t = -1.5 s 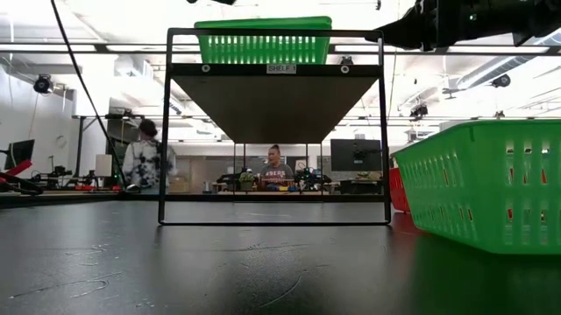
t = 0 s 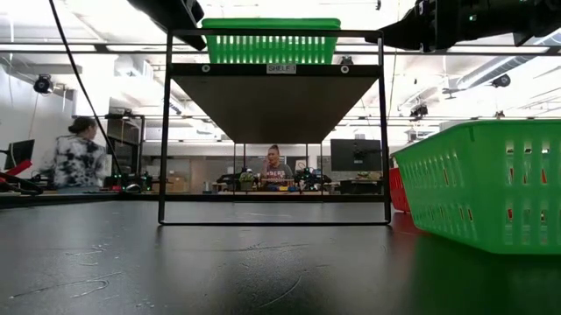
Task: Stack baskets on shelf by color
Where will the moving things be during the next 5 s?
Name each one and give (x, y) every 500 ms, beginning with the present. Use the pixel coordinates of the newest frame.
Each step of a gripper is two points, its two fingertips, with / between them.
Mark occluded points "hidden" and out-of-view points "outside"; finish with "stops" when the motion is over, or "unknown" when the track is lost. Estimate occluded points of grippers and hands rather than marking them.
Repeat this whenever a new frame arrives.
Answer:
left gripper: (203, 50)/(209, 42) (202, 50)/(207, 42) (200, 51)/(205, 42) (195, 38)/(199, 31) (192, 33)/(197, 26) (178, 30)/(182, 23) (169, 23)/(172, 16) stops
right gripper: (365, 40)/(365, 35) (365, 41)/(365, 35) (365, 41)/(365, 36) (366, 39)/(366, 33) (385, 31)/(385, 24) (398, 47)/(400, 43) (429, 82)/(435, 82) (460, 107)/(470, 107) (473, 128)/(486, 128) (477, 144)/(492, 145) (442, 138)/(455, 141)

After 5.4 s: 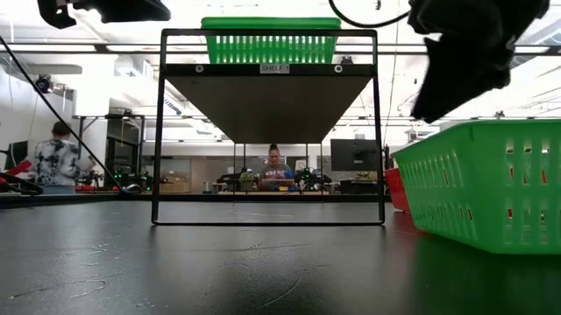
red plastic basket: (428, 188) (428, 188) (428, 188) (420, 188) (410, 174) (410, 133) (391, 93) (344, 62) hidden hidden hidden
left gripper: (167, 20)/(171, 14) (167, 20)/(171, 14) (167, 20)/(171, 14) (167, 20)/(171, 14) (173, 25)/(177, 19) (190, 50)/(196, 42) (202, 77)/(212, 67) (203, 78)/(214, 68) (202, 77)/(213, 68) (202, 73)/(209, 68) (202, 72)/(209, 67)
right gripper: (413, 117)/(429, 123) (405, 140)/(420, 144) (398, 164)/(411, 166) (395, 177)/(405, 178) (396, 160)/(403, 160) (394, 115)/(400, 116) (377, 73)/(382, 74) (336, 40)/(342, 41) (306, 38)/(312, 40) (297, 57)/(304, 59) (296, 65)/(303, 66)

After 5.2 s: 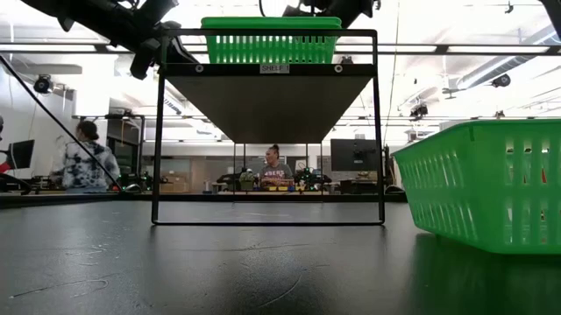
left gripper: (202, 72)/(209, 67) (202, 72)/(209, 67) (203, 74)/(211, 69) (205, 77)/(213, 70) (207, 78)/(215, 71) (208, 80)/(216, 73) (208, 78)/(216, 71) (207, 65)/(214, 59) (212, 56)/(217, 50) stops
right gripper: (296, 66)/(303, 68) (295, 66)/(306, 68) (310, 71)/(322, 72) (326, 76)/(337, 77) (327, 78)/(337, 78) (327, 79)/(338, 80) (330, 76)/(340, 77) (351, 58)/(357, 59) (418, 45)/(422, 45) (507, 47)/(509, 44) (559, 68)/(559, 65)

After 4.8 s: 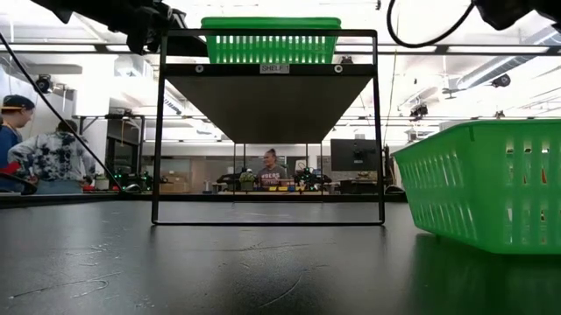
orange plastic basket: (507, 189) (507, 189) (507, 189) (507, 187) (507, 177) (471, 111) (395, 59) (347, 43) (308, 33) (298, 35) (295, 46)
right gripper: (559, 48)/(559, 44) (559, 99)/(559, 98) (557, 151)/(559, 151) (555, 164)/(559, 164) (553, 150)/(559, 150) (480, 94)/(486, 94) (402, 48)/(408, 49) (354, 35)/(359, 36) (312, 28)/(317, 29) (303, 31)/(308, 32) (302, 38)/(309, 40)

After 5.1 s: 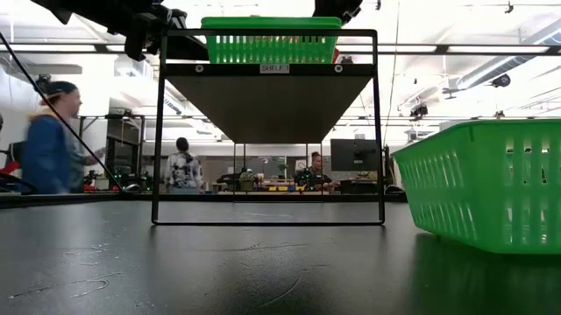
left gripper: (212, 60)/(217, 54) (211, 62)/(217, 56) (209, 65)/(214, 59) (209, 66)/(214, 60) (206, 74)/(213, 67) (207, 78)/(216, 71) stops
right gripper: (302, 41)/(310, 43) (307, 51)/(320, 53) (329, 66)/(341, 66) (328, 70)/(338, 71) (326, 72)/(335, 73) stops

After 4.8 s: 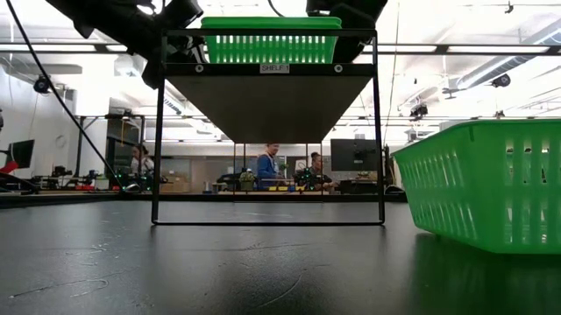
green plastic basket: (496, 186) (496, 186) (496, 186) (496, 186) (496, 186) (496, 186) (496, 186) (496, 186) (497, 168) (495, 101) (479, 25)
left gripper: (210, 81)/(220, 73) (208, 82)/(216, 74) (200, 72)/(207, 66) (203, 67)/(209, 62) (207, 60)/(210, 55) (202, 44)/(206, 38) (199, 41)/(203, 35) stops
right gripper: (323, 75)/(332, 76) (330, 73)/(339, 73) (350, 59)/(356, 60) (378, 9)/(386, 10) outside outside (559, 109)/(559, 105) (559, 125)/(559, 122) (559, 118)/(559, 116) outside outside

